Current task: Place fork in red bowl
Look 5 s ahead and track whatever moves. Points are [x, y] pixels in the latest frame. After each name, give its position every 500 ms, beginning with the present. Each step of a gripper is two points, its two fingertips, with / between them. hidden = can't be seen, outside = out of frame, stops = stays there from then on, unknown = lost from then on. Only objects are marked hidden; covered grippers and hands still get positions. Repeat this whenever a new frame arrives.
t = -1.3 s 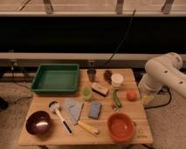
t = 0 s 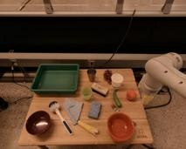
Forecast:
metal fork: [124, 115] [124, 115] [124, 115] [124, 115] [124, 115] [124, 115] [123, 115] [123, 111] [122, 108] stops
robot's right gripper: [143, 106]/[138, 88] [143, 106]/[138, 88] [142, 106]/[138, 89] [136, 109]/[133, 93] [132, 115]/[129, 99] [130, 118]/[127, 103] [128, 121]/[126, 106] [127, 119]/[125, 109] [127, 113]/[127, 112] [129, 109]/[129, 108] [129, 112]/[128, 104]

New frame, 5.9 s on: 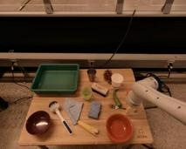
metal fork: [122, 108] [122, 108] [122, 108] [122, 108] [123, 107] [123, 105] [125, 103] [125, 105] [123, 112] [121, 120] [123, 126]
robot's right gripper: [126, 116]/[125, 99] [126, 117]/[125, 99] [124, 115]/[123, 102] [124, 110]/[123, 107] [124, 108]/[124, 107] [125, 107]/[124, 106] [126, 106]/[126, 105] [127, 107]/[127, 105] [127, 114]/[126, 113] [126, 124]/[124, 115] [130, 134]/[124, 113]

